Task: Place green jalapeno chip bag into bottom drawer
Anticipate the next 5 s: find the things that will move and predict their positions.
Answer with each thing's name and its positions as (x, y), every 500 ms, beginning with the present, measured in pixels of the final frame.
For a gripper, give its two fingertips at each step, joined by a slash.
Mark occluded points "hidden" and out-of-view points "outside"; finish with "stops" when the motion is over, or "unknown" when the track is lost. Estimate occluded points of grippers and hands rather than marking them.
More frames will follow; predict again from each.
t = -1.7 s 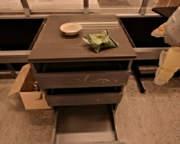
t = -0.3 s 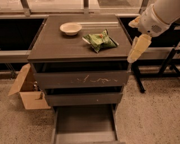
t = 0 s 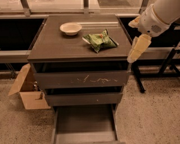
green jalapeno chip bag: (100, 41) (100, 41) (100, 41) (100, 41) (100, 41) (100, 41) (101, 40) (102, 39) (102, 38) (101, 39) (100, 47)
robot gripper: (130, 61)/(129, 24) (122, 53)/(125, 18) (114, 49)/(118, 15) (107, 48)/(111, 17) (104, 50)/(107, 21) (101, 50)/(103, 24) (100, 46)/(101, 30) (100, 41)/(101, 34) (100, 37)/(101, 32) (100, 38)/(101, 33) (99, 46)/(100, 41)

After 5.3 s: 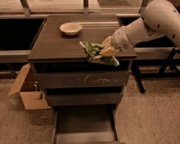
green jalapeno chip bag: (99, 54) (99, 69) (100, 77) (101, 90) (103, 104) (102, 106) (100, 111) (98, 117) (97, 120) (97, 123) (93, 127)
robot gripper: (99, 53)/(100, 48) (99, 69)/(100, 63) (99, 76)/(100, 71) (101, 90)/(102, 85) (103, 103)/(103, 98) (102, 105)/(102, 101) (99, 111)/(100, 106) (97, 117)/(98, 112) (97, 121)/(98, 116) (98, 122)/(99, 116) (101, 124)/(102, 112)

